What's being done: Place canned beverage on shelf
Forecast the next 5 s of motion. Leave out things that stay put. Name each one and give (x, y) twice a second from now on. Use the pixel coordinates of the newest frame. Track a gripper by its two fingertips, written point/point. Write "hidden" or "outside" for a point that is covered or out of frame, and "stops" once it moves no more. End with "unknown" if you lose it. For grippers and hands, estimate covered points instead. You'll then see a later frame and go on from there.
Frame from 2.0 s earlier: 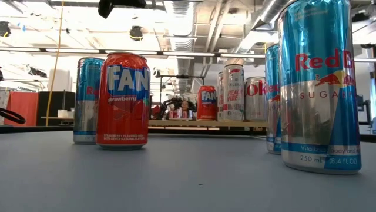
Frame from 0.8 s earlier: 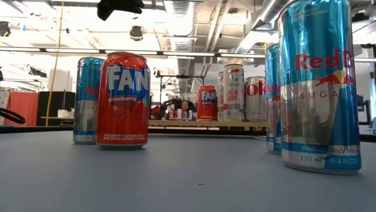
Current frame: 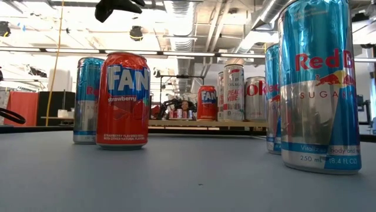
red Fanta strawberry can: hidden hidden hidden hidden hidden hidden (369, 46) (303, 38) (231, 45) (194, 67) (198, 87)
robot's right gripper: outside outside outside outside outside outside outside (303, 23)/(301, 34) (225, 29)/(227, 33) (197, 65)/(196, 63) (207, 82)/(203, 80)

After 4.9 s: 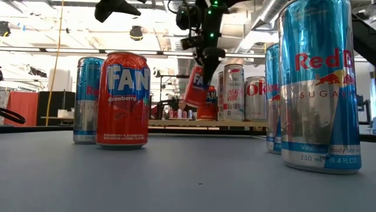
red Fanta strawberry can: (197, 87) (201, 89) (205, 91) (209, 99) stops
robot's left gripper: (140, 14)/(144, 3) (139, 15)/(144, 5) (139, 15)/(144, 5) (139, 16)/(143, 5) (139, 15)/(143, 5) (139, 15)/(143, 5) (171, 23)/(175, 14) (198, 64)/(198, 64) (209, 82)/(209, 82) (207, 92)/(207, 92) (204, 95)/(204, 95)
robot's right gripper: (205, 82)/(201, 79) (213, 82)/(209, 82) (213, 82)/(208, 82) (213, 93)/(208, 92) (215, 92)/(211, 90) (214, 70)/(213, 68) outside outside stops

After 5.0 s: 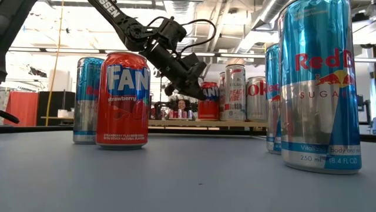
robot's left gripper: (204, 95)/(204, 95) (205, 92)/(205, 92) (206, 80)/(206, 80) (164, 1)/outside outside outside outside outside outside (37, 0)/outside (33, 10)/outside
robot's right gripper: outside outside outside outside outside outside outside outside/(128, 20) (125, 34)/(142, 49) outside/(146, 3) (115, 15)/(128, 35)

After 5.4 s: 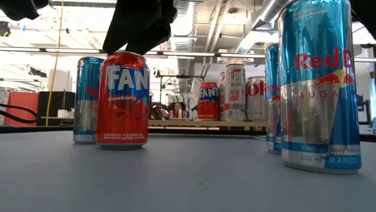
red Fanta strawberry can: (123, 100) (124, 100) (124, 100) (124, 100) (124, 100) (123, 100) (126, 101) (163, 91) (174, 60) (192, 66) (201, 76)
robot's left gripper: (34, 9)/outside (34, 8)/outside (34, 8)/outside (38, 10)/outside (42, 10)/outside (42, 10)/outside (42, 10)/outside (42, 11)/outside (43, 11)/outside (50, 14)/outside (58, 17)/outside
robot's right gripper: (111, 53)/(126, 65) (111, 37)/(126, 51) (115, 43)/(126, 59) (120, 51)/(128, 65) (121, 63)/(128, 76) (119, 60)/(125, 74) (132, 68)/(137, 77) (155, 56)/(158, 66) (170, 34)/(172, 42) (189, 44)/(191, 50) (193, 57)/(195, 62)

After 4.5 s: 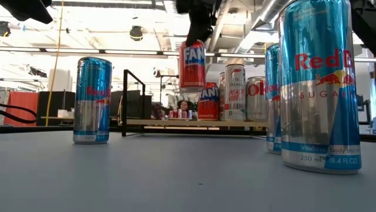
red Fanta strawberry can: (192, 66) (201, 76) (207, 89) (210, 96) (212, 96) stops
robot's left gripper: (50, 14)/outside (58, 17)/outside (70, 23)/(57, 1) (70, 23)/(57, 1) (73, 23)/(61, 1) (73, 23)/(61, 1) (72, 23)/(61, 1) (72, 23)/(61, 1) (73, 20)/outside (97, 17)/outside (113, 34)/(106, 21)
robot's right gripper: (189, 44)/(191, 50) (193, 57)/(195, 62) (200, 63)/(202, 68) (206, 76)/(208, 79) (206, 77)/(210, 80) (207, 77)/(210, 80) (208, 77)/(212, 81) (208, 75)/(213, 79) (210, 53)/(214, 59) outside/(243, 1) outside

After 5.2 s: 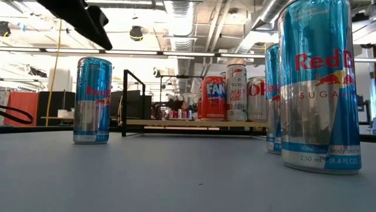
blue and silver Red Bull can: (93, 101) (93, 101) (93, 101) (93, 101) (95, 101) (90, 100) (89, 100) (90, 100) (90, 100) (93, 95) (104, 86)
robot's left gripper: (110, 46)/(98, 34) (112, 47)/(95, 31) (81, 17)/outside (55, 22)/(30, 2) (48, 44)/(22, 29) (57, 40)/(36, 26) (58, 40)/(40, 25) (59, 40)/(41, 25) (59, 39)/(41, 25) stops
robot's right gripper: outside outside outside outside/(100, 10) (69, 59)/(96, 69) (75, 37)/(101, 50) (74, 58)/(99, 69) (73, 58)/(98, 70) (73, 68)/(97, 78) (80, 71)/(96, 79) (91, 58)/(107, 66)

